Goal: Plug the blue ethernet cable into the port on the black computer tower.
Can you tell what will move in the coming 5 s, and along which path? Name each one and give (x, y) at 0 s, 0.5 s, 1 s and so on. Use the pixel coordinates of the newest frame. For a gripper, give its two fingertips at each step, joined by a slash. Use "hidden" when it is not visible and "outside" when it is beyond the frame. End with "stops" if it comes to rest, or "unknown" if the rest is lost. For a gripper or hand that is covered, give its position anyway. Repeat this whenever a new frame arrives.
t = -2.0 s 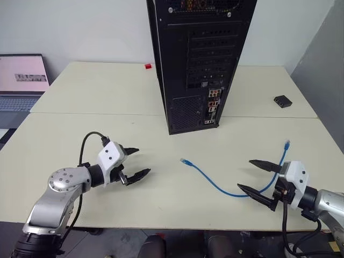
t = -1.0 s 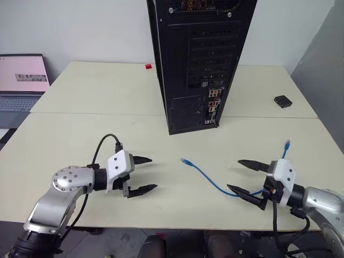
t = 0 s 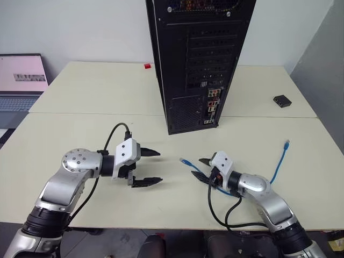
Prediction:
blue ethernet cable: (240, 176) (243, 174) (245, 172) (243, 172) (243, 171) (244, 171) (244, 171) (245, 168) stops
left gripper: (160, 154)/(163, 179) (165, 151)/(168, 174) (173, 146)/(176, 168) (181, 148)/(182, 166) (184, 153)/(184, 160) (185, 156)/(185, 161) (189, 153)/(188, 159) (191, 146)/(188, 154) (189, 143)/(185, 150) stops
right gripper: (199, 160)/(191, 171) (198, 159)/(195, 164) (195, 157)/(195, 159) (194, 157)/(193, 160) (195, 157)/(195, 159) (197, 159)/(195, 168) (207, 146)/(198, 162) (198, 144)/(191, 156) (195, 144)/(188, 156) (191, 146)/(187, 152) (190, 148)/(189, 151)

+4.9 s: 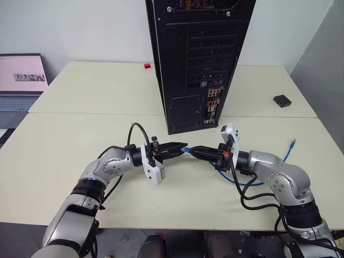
blue ethernet cable: (243, 167) (243, 167) (247, 149) (247, 148) (247, 147) (247, 147) (247, 148) (246, 147) (246, 146) (245, 145) (243, 143)
left gripper: (188, 144)/(184, 152) (187, 139)/(187, 156) (170, 126)/(179, 141) (171, 127)/(181, 141) (172, 128)/(183, 140) (172, 127)/(183, 139) stops
right gripper: (190, 148)/(189, 151) (190, 148)/(189, 151) (211, 112)/(209, 114) (213, 111)/(210, 113) (214, 110)/(211, 112) (214, 110)/(212, 112) (214, 111)/(211, 113) (213, 109)/(210, 111) (211, 107)/(209, 109) (210, 105)/(207, 107) (207, 103)/(204, 105)

